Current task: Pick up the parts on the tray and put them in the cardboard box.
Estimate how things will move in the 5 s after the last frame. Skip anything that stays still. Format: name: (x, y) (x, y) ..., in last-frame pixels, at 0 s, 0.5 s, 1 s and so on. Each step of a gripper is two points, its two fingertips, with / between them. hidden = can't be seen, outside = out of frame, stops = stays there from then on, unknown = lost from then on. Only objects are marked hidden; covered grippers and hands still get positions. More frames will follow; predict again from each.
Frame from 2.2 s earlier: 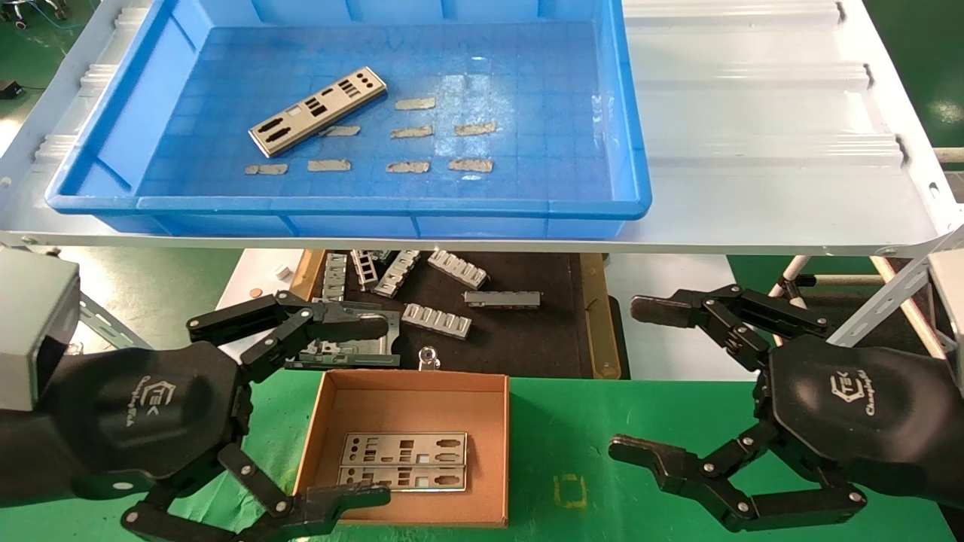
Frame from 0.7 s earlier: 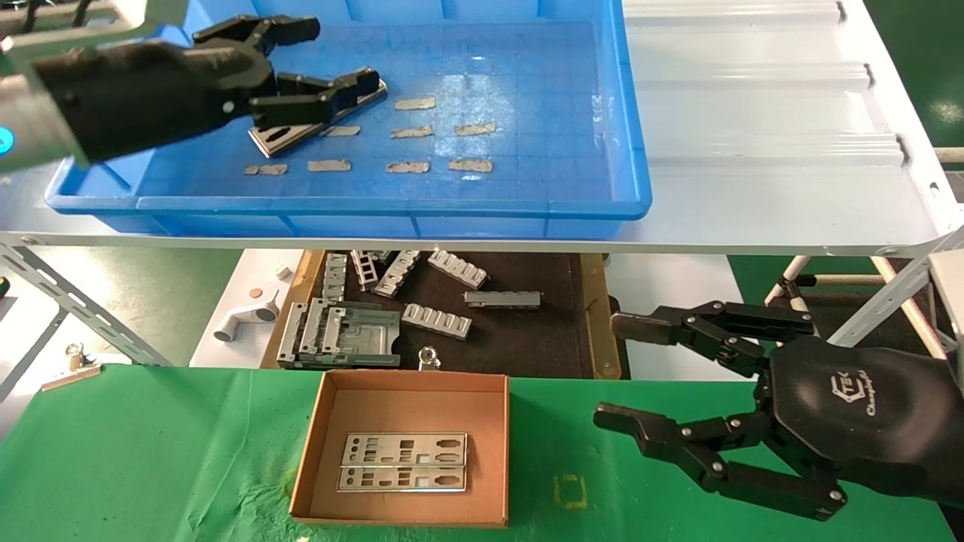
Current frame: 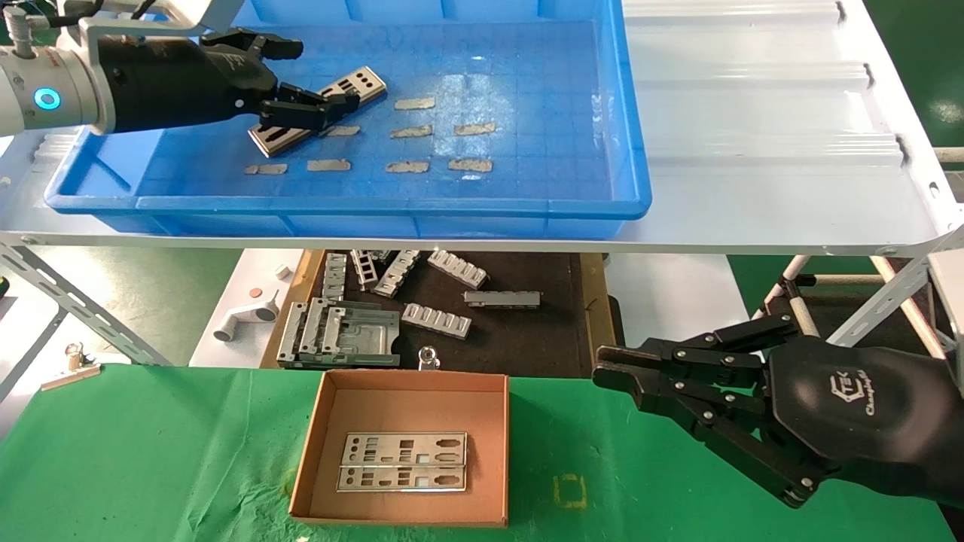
left gripper: (303, 48)/(359, 101) (315, 63)/(369, 114) (319, 71)/(369, 116) (333, 80)/(366, 110) (336, 72)/(363, 98) (332, 69)/(359, 94) (332, 78)/(360, 104) (321, 75)/(356, 106) (317, 71)/(357, 108) (312, 68)/(359, 110) (323, 73)/(351, 100)

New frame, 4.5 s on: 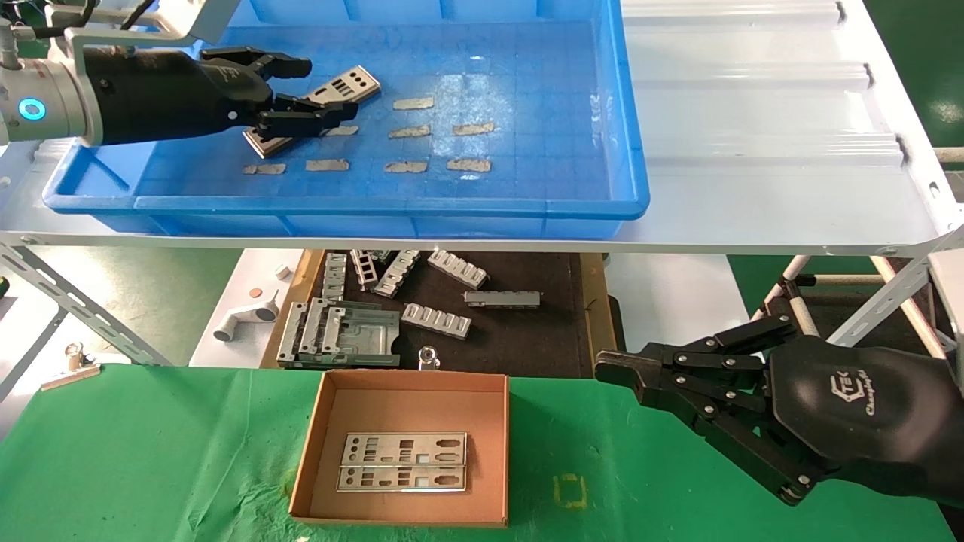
silver metal I/O shield plate: (312, 110) (308, 107) (305, 104) (304, 104) (304, 104) (304, 104) (304, 104) (304, 104) (305, 104) (311, 103) (304, 71)
left gripper: (312, 68)/(359, 110) (323, 73)/(351, 100) (334, 77)/(343, 91) (332, 71)/(337, 79) (319, 66)/(332, 76) (299, 65)/(333, 87) (286, 70)/(338, 105) (292, 77)/(341, 111) (301, 81)/(343, 112) (311, 81)/(339, 102) (304, 47)/(333, 69)

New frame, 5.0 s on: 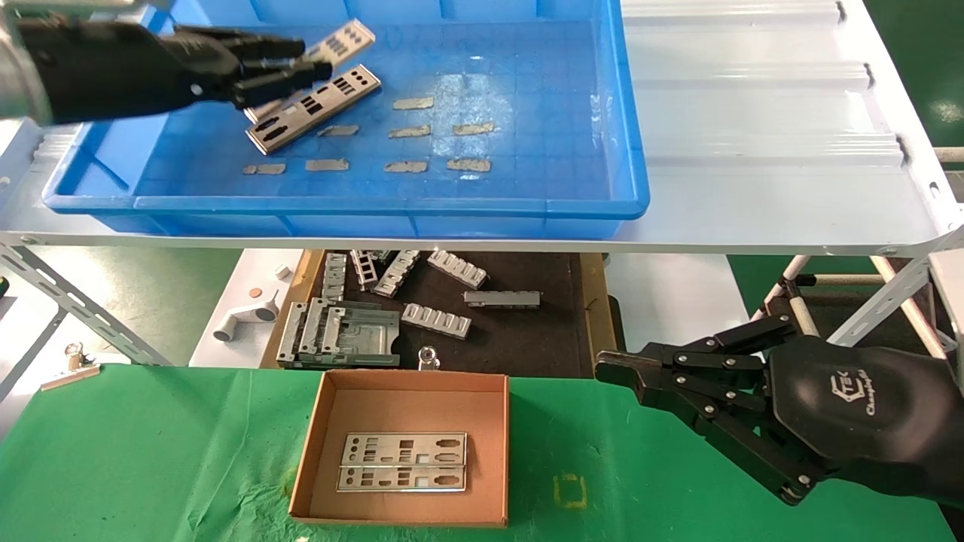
silver metal I/O shield plate: (304, 71) (339, 128) (365, 247) (381, 429) (404, 444) stops
left gripper: (304, 47)/(333, 69) (346, 100)/(360, 146) (380, 217)/(382, 277) (402, 402)/(396, 457) (422, 419)/(410, 469) (418, 404)/(414, 465) (416, 388)/(421, 462) (425, 364)/(437, 459) (424, 338)/(440, 452) (407, 320)/(422, 461) (389, 327)/(389, 498)
right gripper: (597, 360)/(595, 370) (597, 360)/(595, 370) (597, 360)/(595, 370) (597, 360)/(595, 370) (597, 360)/(595, 370) (597, 360)/(595, 370) (597, 358)/(594, 372) (600, 347)/(592, 386) (612, 324)/(596, 417) (627, 310)/(606, 443) (631, 307)/(609, 447)

